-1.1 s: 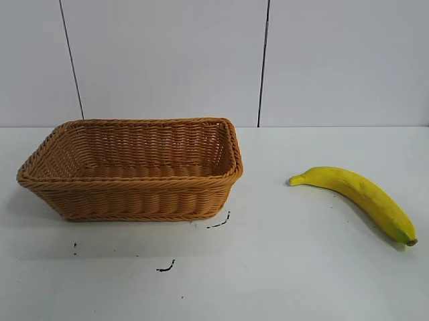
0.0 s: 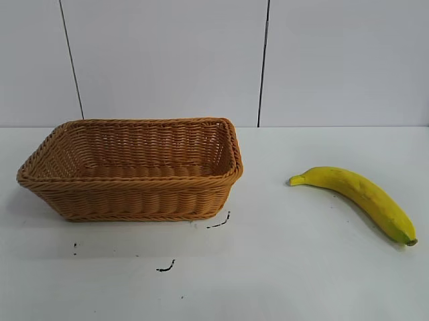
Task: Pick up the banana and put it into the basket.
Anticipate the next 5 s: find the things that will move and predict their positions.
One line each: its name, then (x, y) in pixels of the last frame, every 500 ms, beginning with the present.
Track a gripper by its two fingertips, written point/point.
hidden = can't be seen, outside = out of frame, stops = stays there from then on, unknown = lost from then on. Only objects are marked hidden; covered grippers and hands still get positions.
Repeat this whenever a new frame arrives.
yellow banana: (362, 197) (362, 197) (362, 197) (362, 197) (362, 197) (342, 168) (314, 126) (285, 85) (246, 86) (200, 111) (155, 136)
black robot gripper: outside outside (378, 126)/(425, 107) (349, 177)/(393, 160) (343, 201)/(384, 187) (325, 180)/(362, 167) (302, 137)/(333, 124) (279, 95)/(305, 80) (244, 96)/(265, 82) (202, 121)/(218, 109) (161, 146)/(170, 136)

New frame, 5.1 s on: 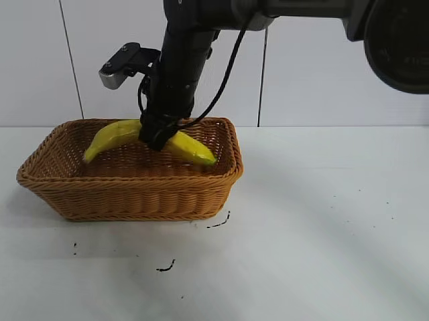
yellow banana: (147, 140) (150, 156) (154, 169) stops
black robot gripper: (154, 150)/(163, 140) (147, 128)/(174, 114) (139, 90)/(188, 72) (260, 81)/(307, 73) (319, 83)/(371, 79) (360, 66)/(408, 62) (383, 54)/(428, 49) outside outside outside outside

